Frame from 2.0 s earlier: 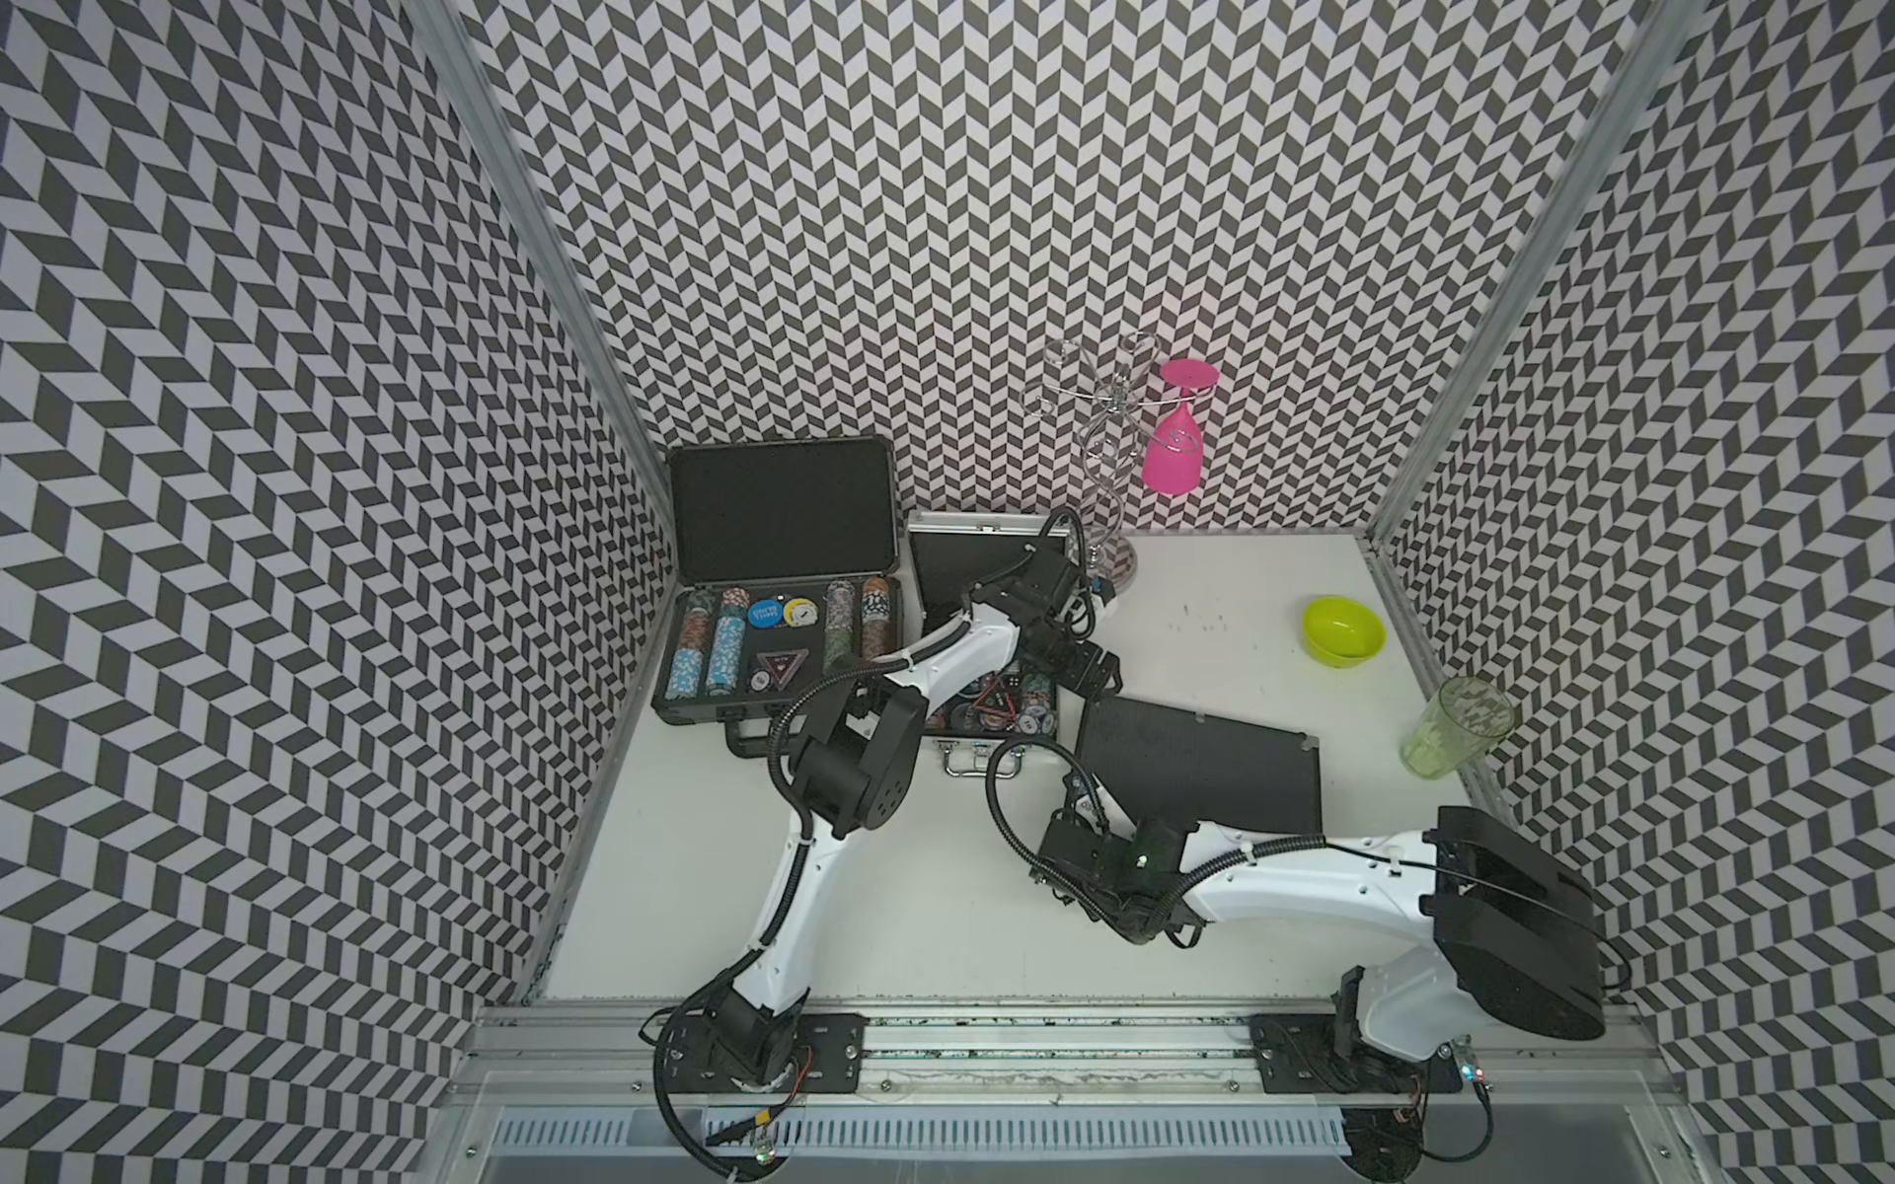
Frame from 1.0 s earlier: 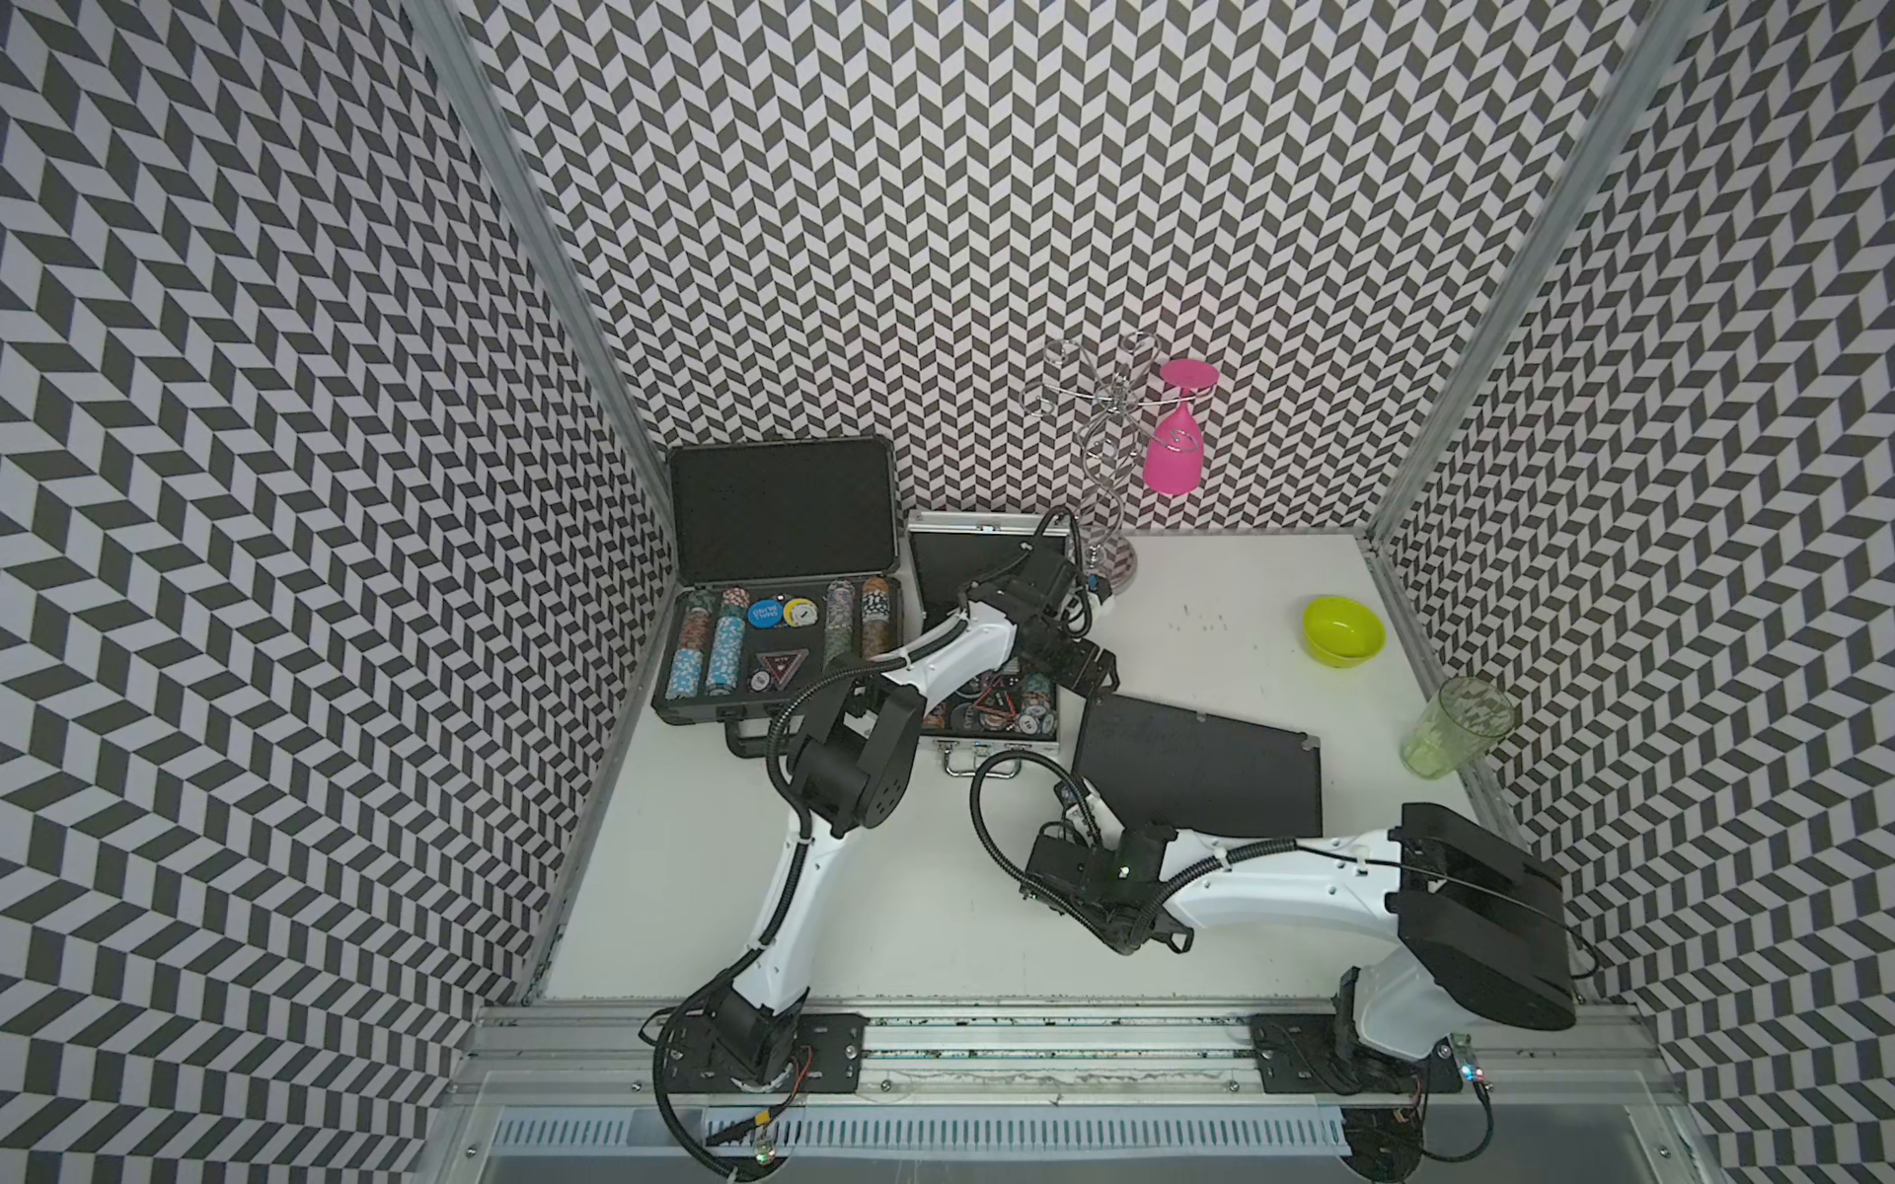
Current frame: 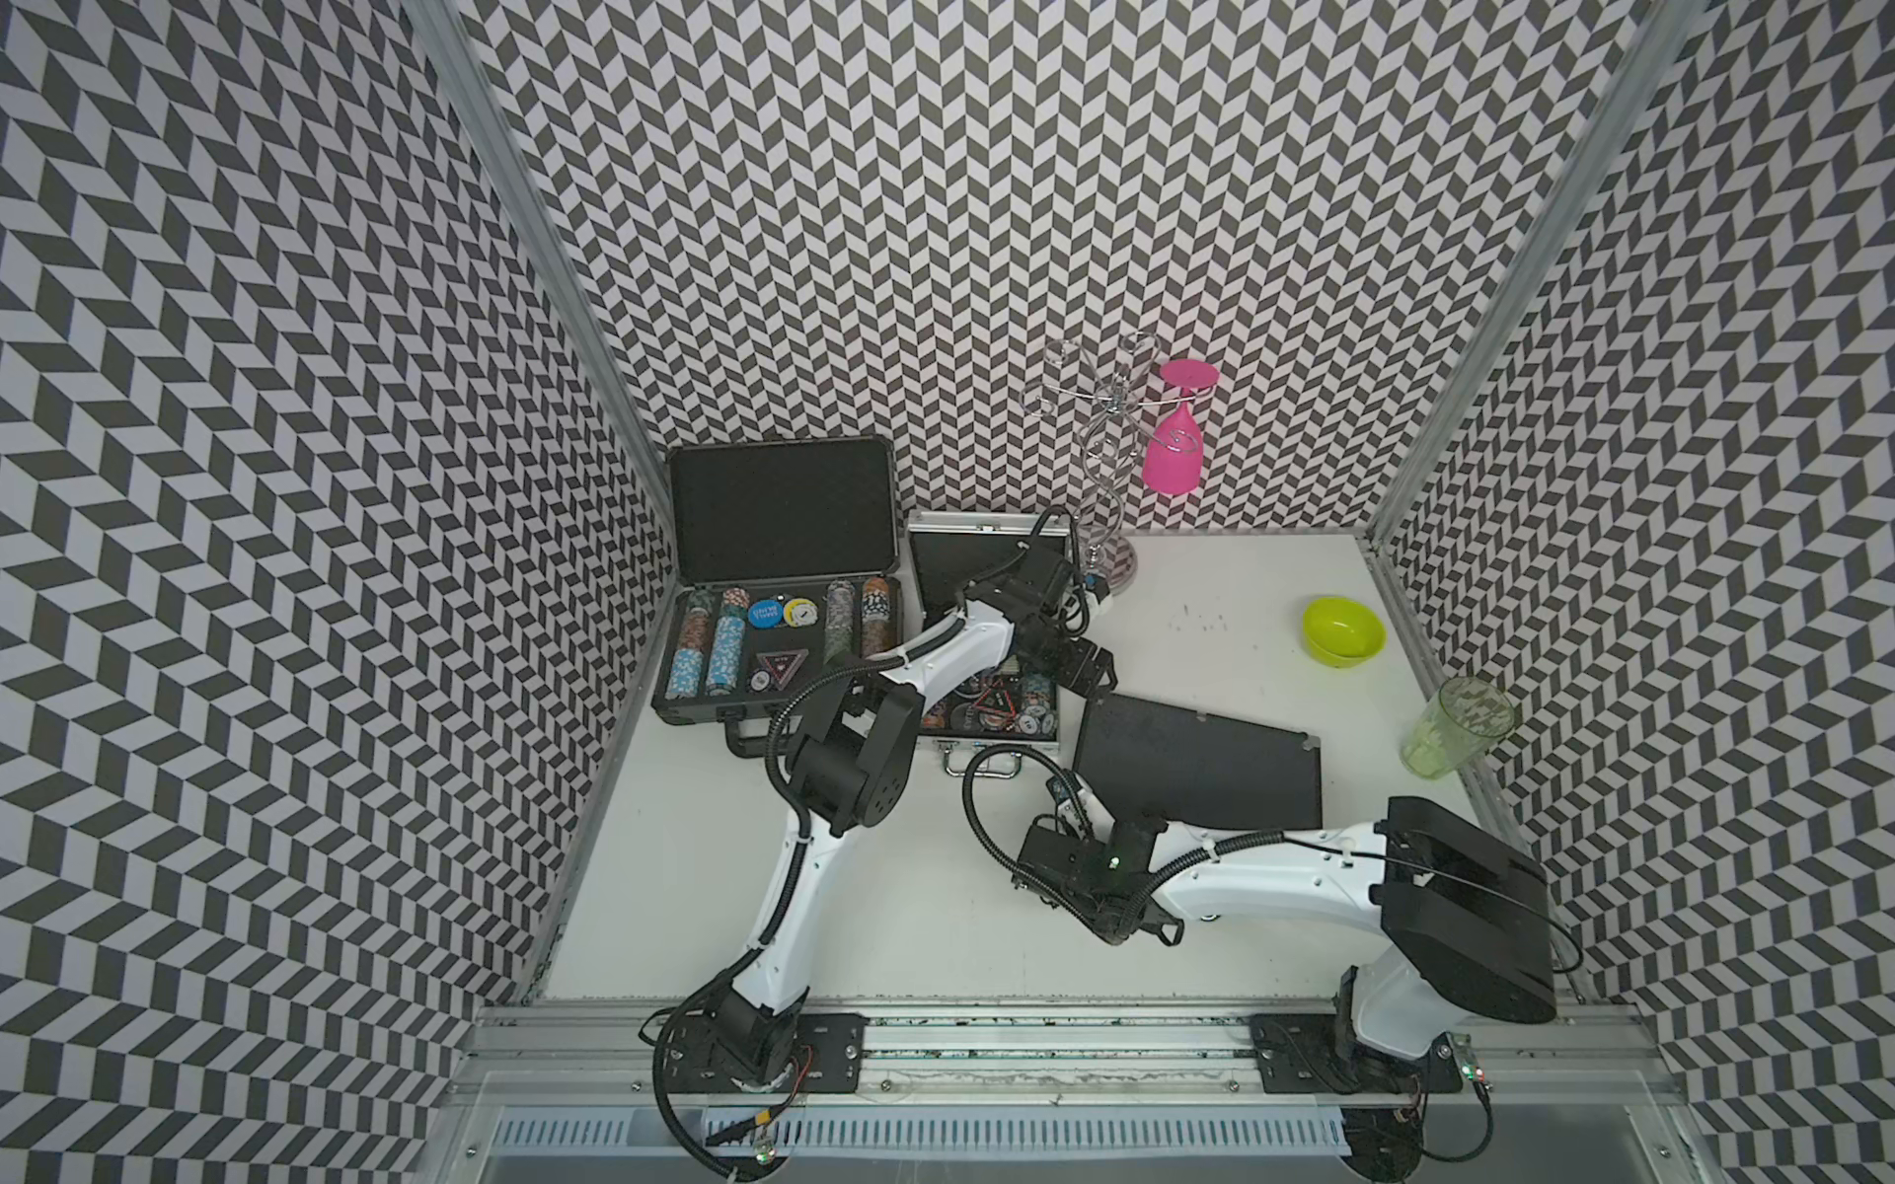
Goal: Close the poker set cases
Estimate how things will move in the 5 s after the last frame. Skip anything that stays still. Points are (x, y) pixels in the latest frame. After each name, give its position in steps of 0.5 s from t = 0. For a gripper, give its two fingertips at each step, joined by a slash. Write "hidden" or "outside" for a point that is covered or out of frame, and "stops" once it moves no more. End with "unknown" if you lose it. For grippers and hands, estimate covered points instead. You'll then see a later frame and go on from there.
black poker case with silver trim and handle: (1193, 796) (1193, 796) (1190, 793) (1190, 793) (1190, 793) (1190, 793) (1190, 793) (1188, 785) (1180, 761) (1181, 746) (1181, 746)
robot's left gripper: (1074, 664)/(1115, 683) (1075, 663)/(1114, 682) (1076, 660)/(1115, 678) (1074, 659)/(1115, 677) (1066, 648)/(1114, 660) (1055, 628)/(1106, 638) (1064, 744)/(1122, 763) (1060, 767)/(1114, 785) (1059, 765)/(1107, 775) (1063, 756)/(1117, 768) (1095, 696)/(1144, 710)
robot's right gripper: (1091, 866)/(1154, 822) (1095, 865)/(1153, 821) (1095, 858)/(1151, 816) (1060, 847)/(1129, 812) (1144, 748)/(1219, 752) (1230, 738)/(1305, 769) (1255, 783)/(1329, 824) (1238, 768)/(1297, 803) (1225, 732)/(1283, 759) (1223, 703)/(1288, 725) (1243, 716)/(1299, 739)

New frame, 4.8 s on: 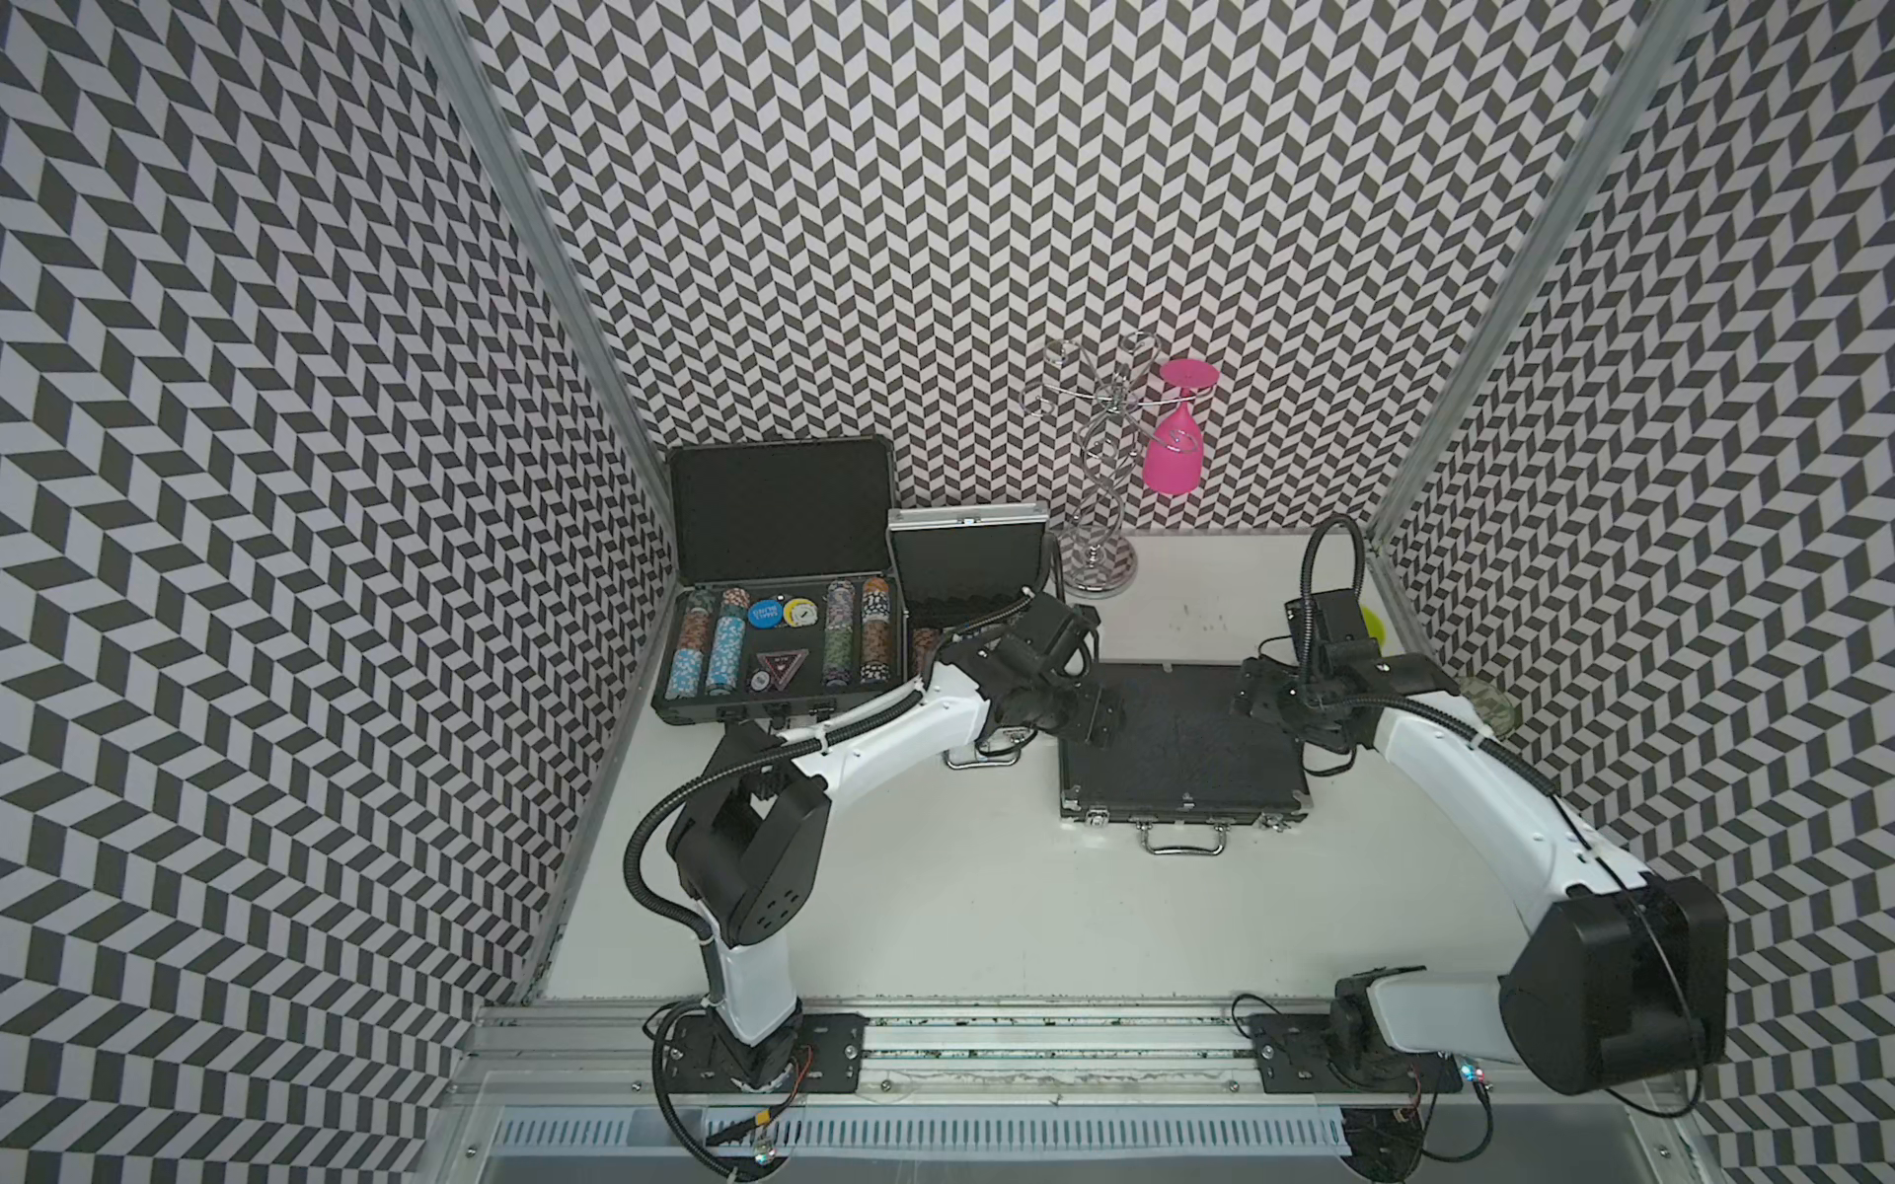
black poker case with silver trim and handle: (1181, 746) (1181, 746) (1181, 746) (1181, 746) (1181, 746) (1181, 746) (1181, 746) (1187, 737) (1192, 717) (1188, 701) (1180, 689)
robot's left gripper: (1071, 711)/(1126, 725) (1131, 736)/(1161, 746) (1153, 718)/(1177, 726) (1173, 739)/(1197, 749) (1169, 739)/(1196, 751) (1168, 814)/(1207, 836) (1060, 770)/(1112, 783) (1069, 787)/(1104, 798) (1084, 749)/(1115, 755) (1071, 690)/(1103, 694) (1078, 673)/(1117, 680)
robot's right gripper: (1239, 697)/(1305, 722) (1250, 787)/(1283, 805) (1260, 824)/(1273, 832) (1262, 778)/(1278, 787) (1258, 783)/(1259, 783) (1247, 765)/(1248, 766) (1255, 726)/(1304, 748) (1259, 741)/(1301, 763) (1273, 725)/(1309, 745) (1250, 698)/(1285, 717) (1247, 707)/(1288, 723)

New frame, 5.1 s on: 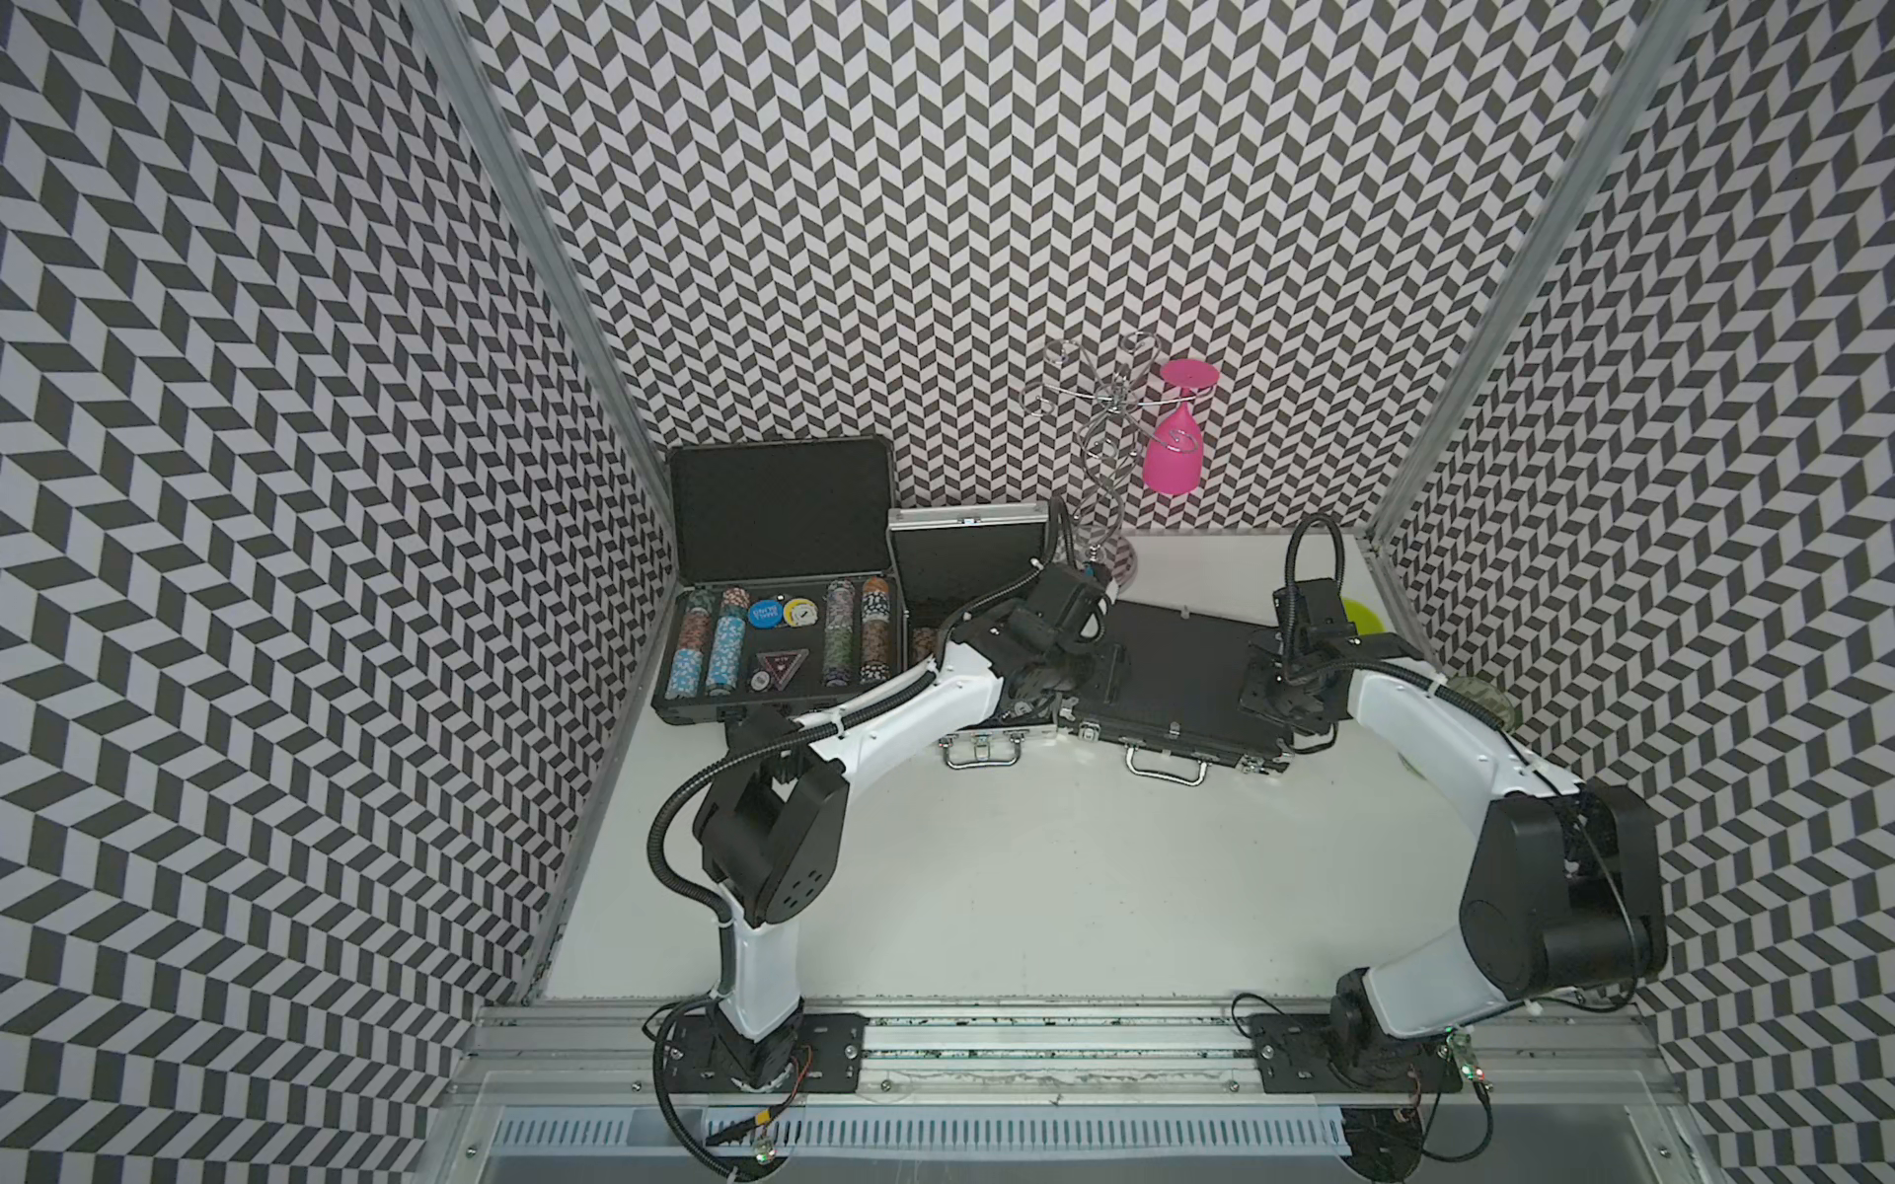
robot's left gripper: (1094, 665)/(1134, 674) (1182, 751)/(1216, 763) (1214, 777)/(1250, 785) (1227, 781)/(1265, 785) (1228, 777)/(1268, 772) (1213, 794)/(1256, 785) (1204, 788)/(1248, 777) (1214, 768)/(1259, 755) (1213, 778)/(1257, 765) (1214, 788)/(1257, 772) (1210, 791)/(1241, 778)

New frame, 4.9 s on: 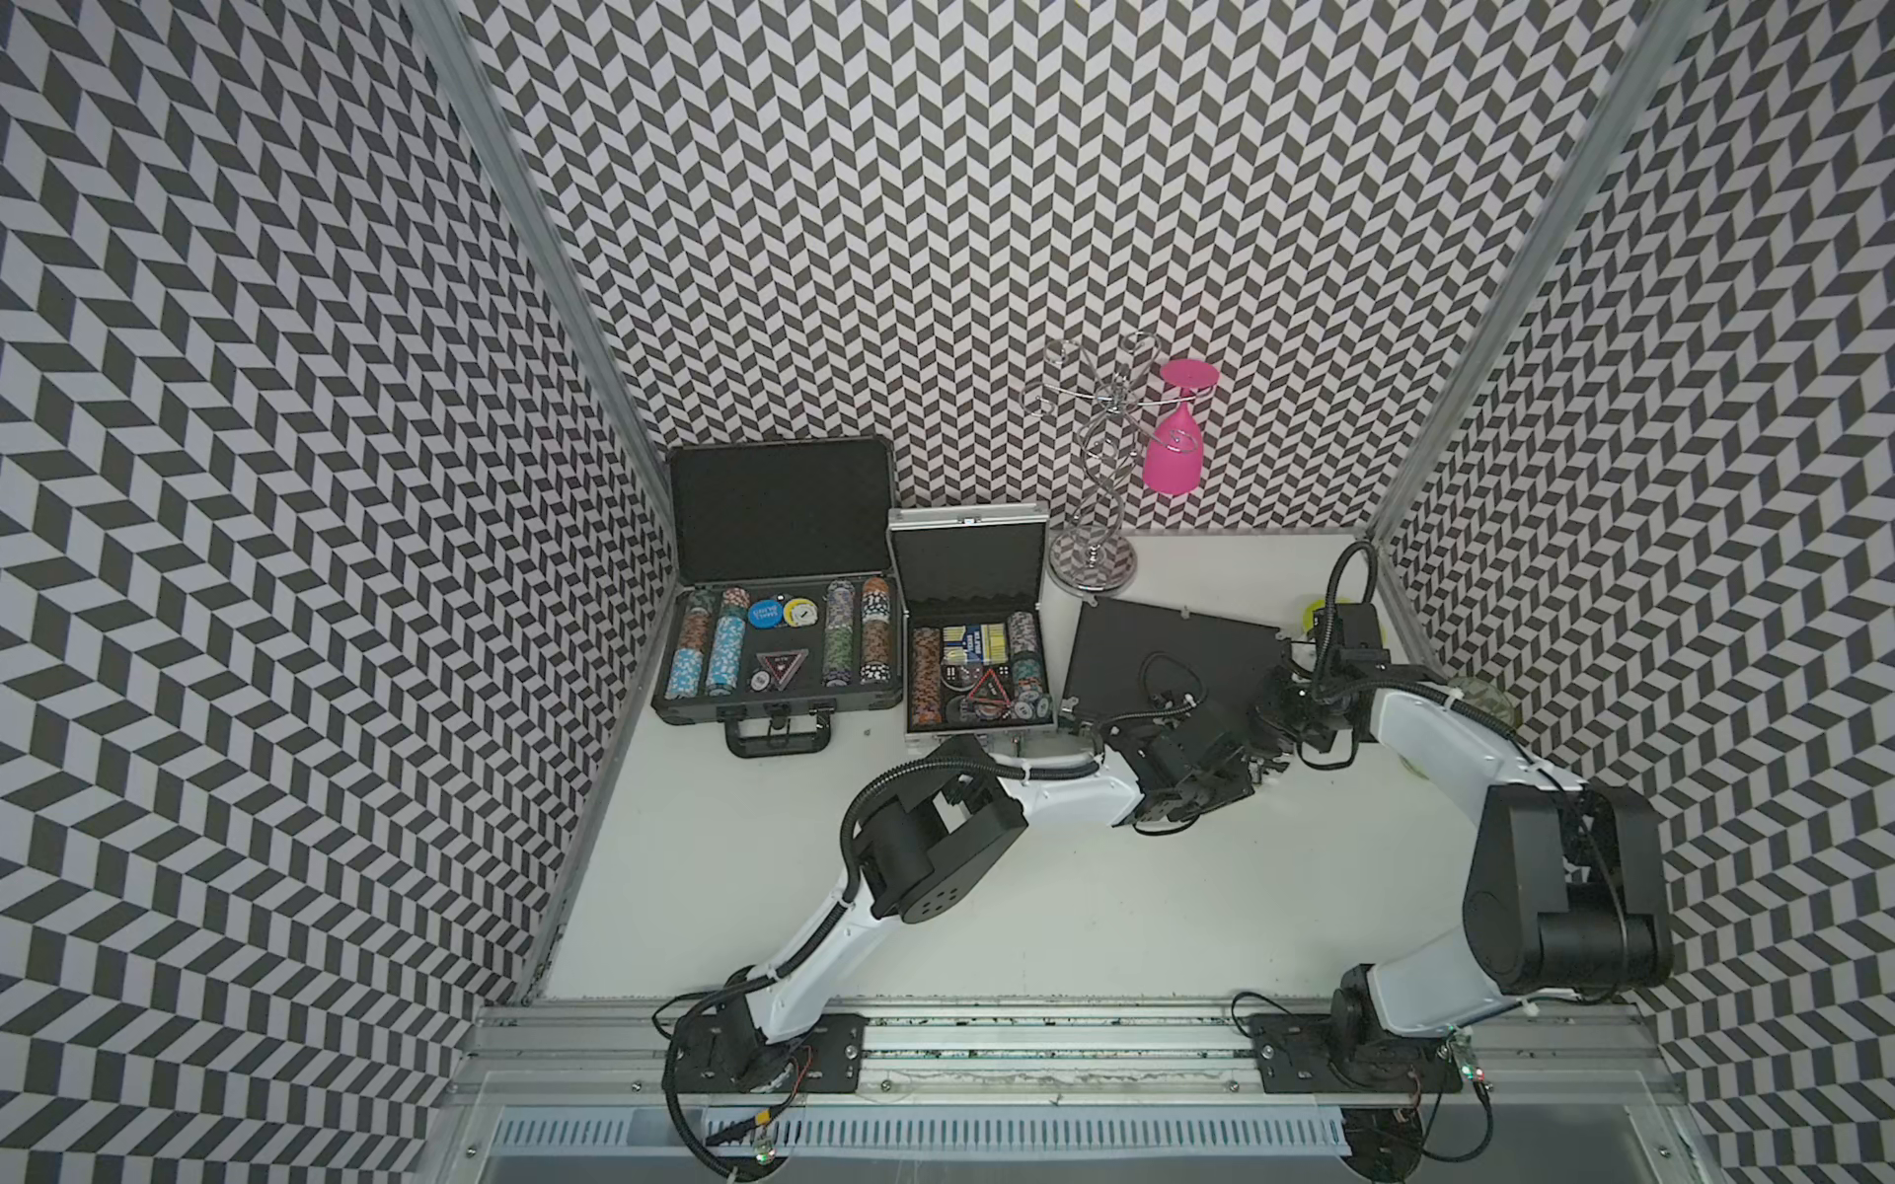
robot's left gripper: (1209, 791)/(1244, 775) (1211, 789)/(1241, 775) (1221, 785)/(1239, 777) (1189, 798)/(1212, 788) (1193, 752)/(1232, 746) (1117, 712)/(1165, 711) (1111, 641)/(1156, 654) (1088, 651)/(1121, 667) stops
robot's right gripper: (1255, 716)/(1257, 717) (1255, 715)/(1256, 716) (1254, 715)/(1256, 716) (1254, 715)/(1256, 716) (1256, 709)/(1273, 719) (1263, 628)/(1299, 645) (1250, 697)/(1289, 735) (1235, 719)/(1265, 775) (1227, 741)/(1246, 802) (1228, 724)/(1242, 781) (1235, 720)/(1247, 778)

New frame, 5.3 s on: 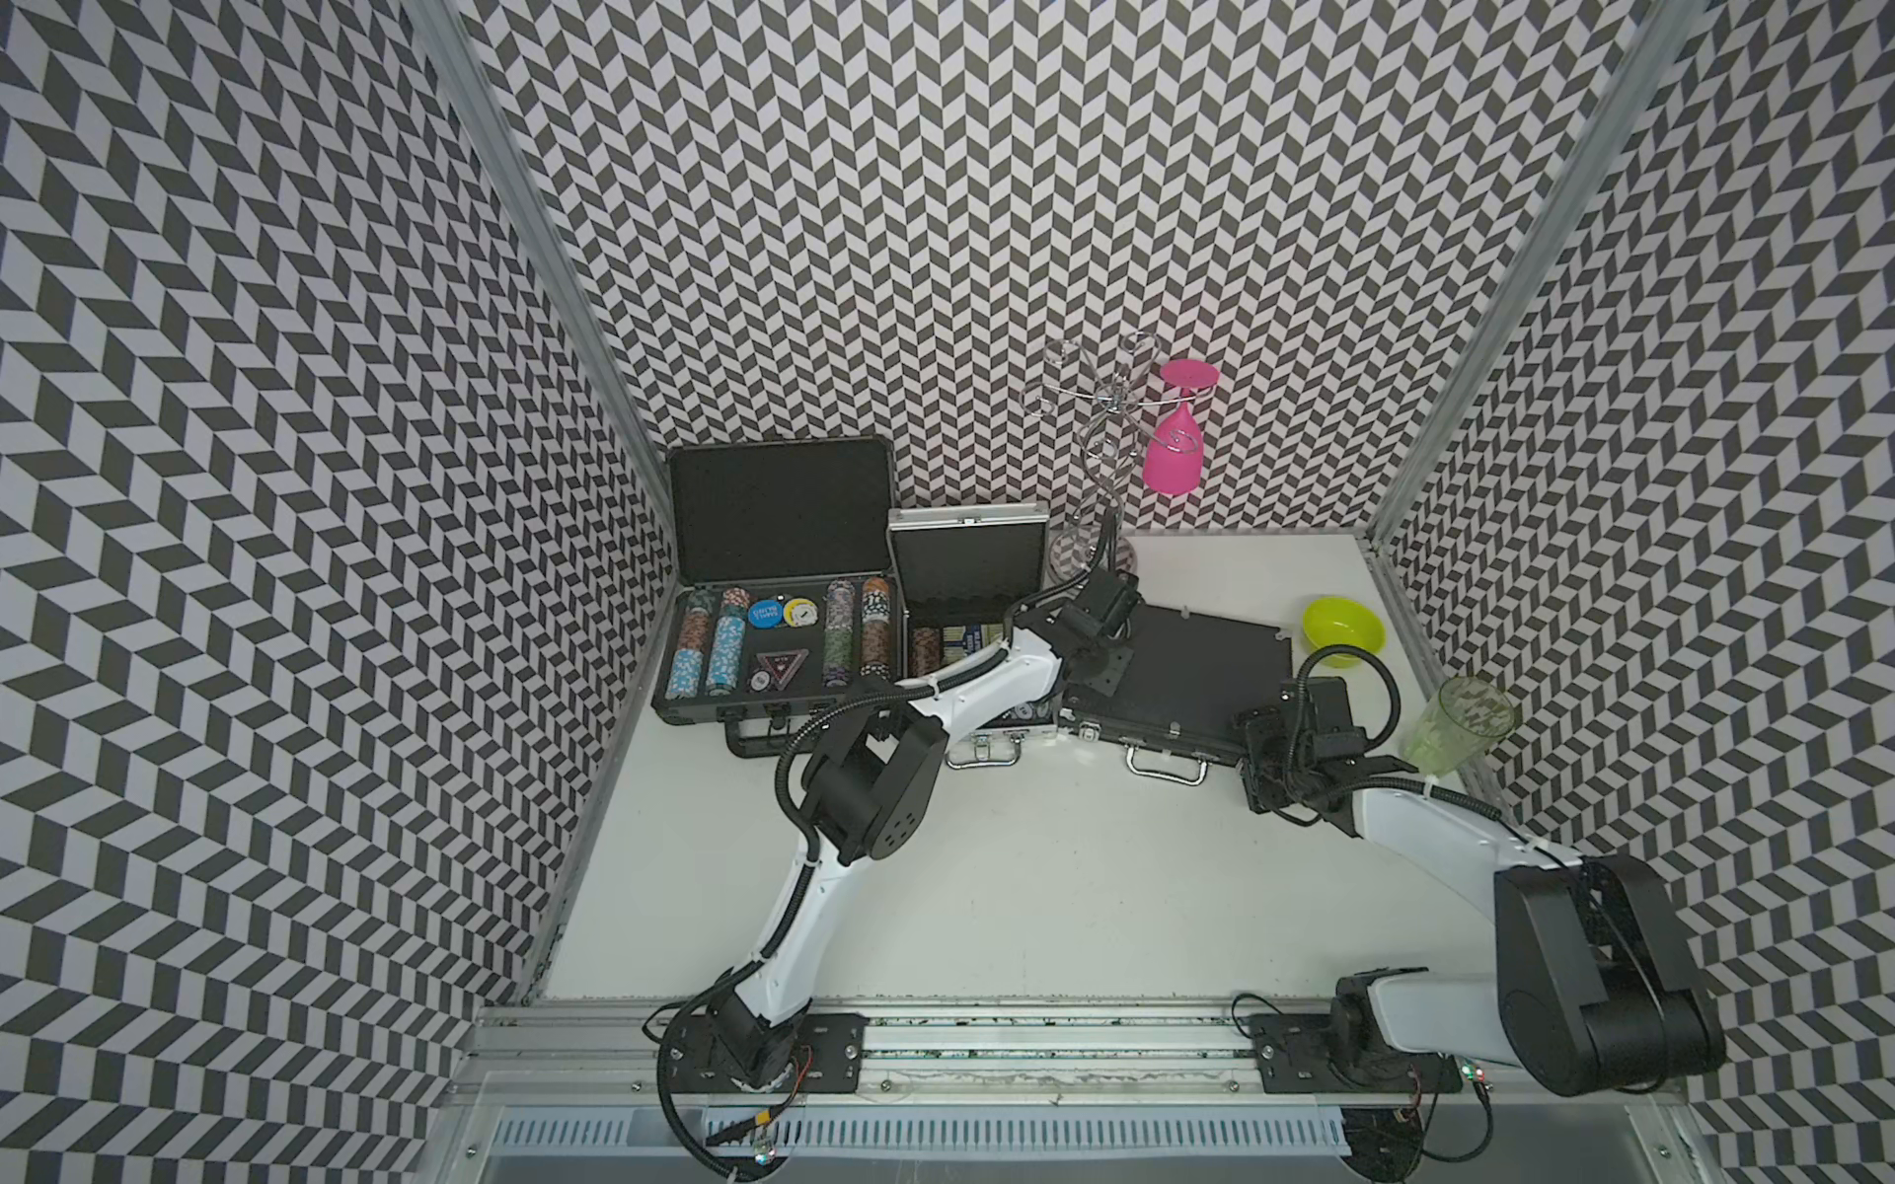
robot's left gripper: (1088, 656)/(1115, 670) (1086, 655)/(1113, 668) (1087, 655)/(1113, 668) (1087, 655)/(1113, 667) (1087, 655)/(1113, 667) (1085, 653)/(1110, 665) (1086, 653)/(1111, 665) (1077, 658)/(1111, 671) (1029, 627)/(1073, 634) (1001, 620)/(1046, 624) (971, 607)/(1018, 608)
robot's right gripper: (1237, 720)/(1247, 777) (1238, 719)/(1246, 774) (1241, 721)/(1245, 770) (1261, 723)/(1270, 782) (1251, 713)/(1257, 768) (1252, 711)/(1257, 760) (1257, 702)/(1274, 756) (1231, 689)/(1256, 739) (1156, 680)/(1180, 731) (1093, 691)/(1112, 745) (1085, 695)/(1099, 750)

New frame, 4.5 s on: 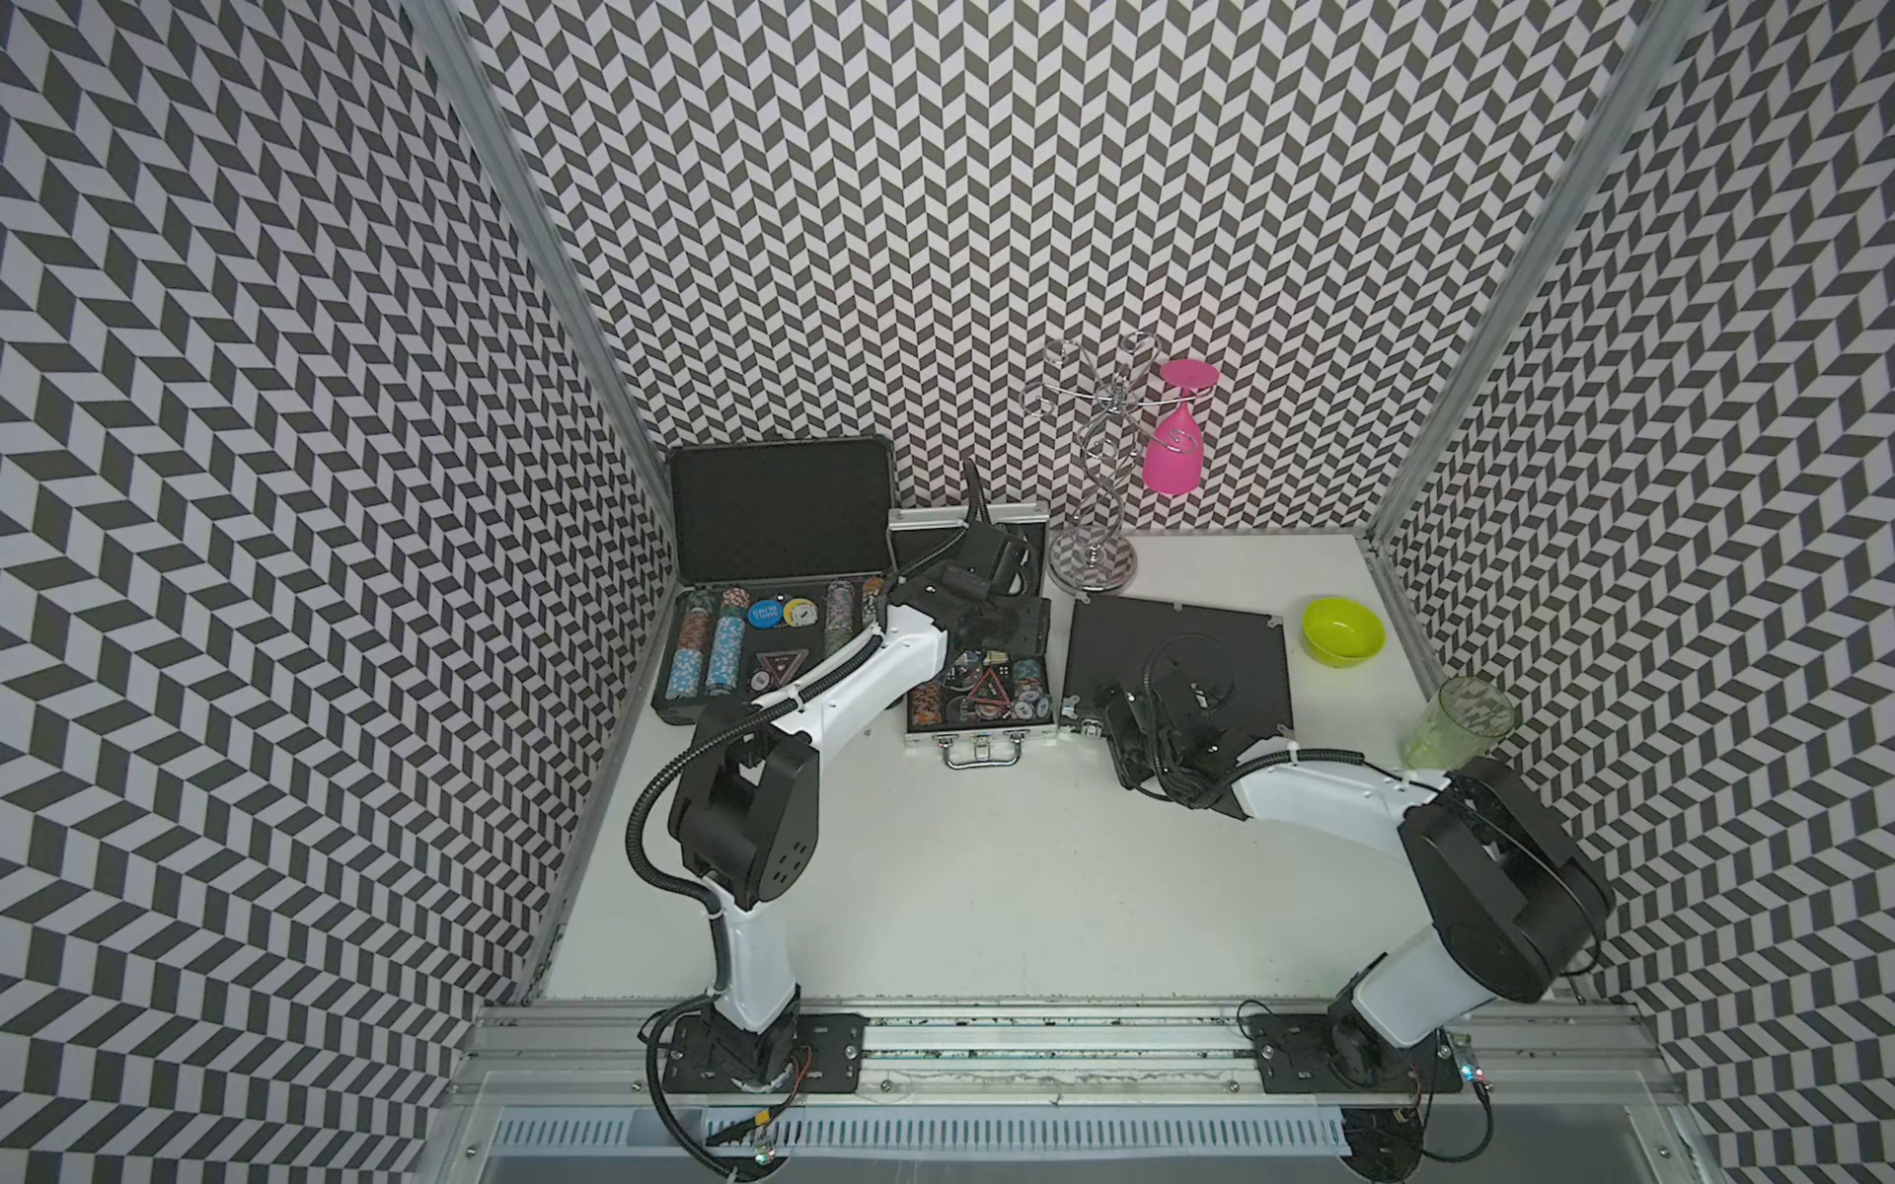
robot's left gripper: (1001, 620)/(1046, 624) (971, 607)/(1018, 608) (972, 607)/(1018, 608) (972, 607)/(1018, 608) (972, 631)/(1017, 633) (941, 651)/(988, 651) (905, 650)/(953, 647) stops
robot's right gripper: (1093, 691)/(1112, 745) (1085, 695)/(1099, 750) (1088, 690)/(1096, 739) (1088, 688)/(1093, 731) (1068, 659)/(1097, 704) (1052, 627)/(1103, 640) (1069, 652)/(1114, 650) (1085, 666)/(1129, 661) (1093, 672)/(1150, 672) (1156, 715)/(1195, 762) (1179, 714)/(1200, 767)

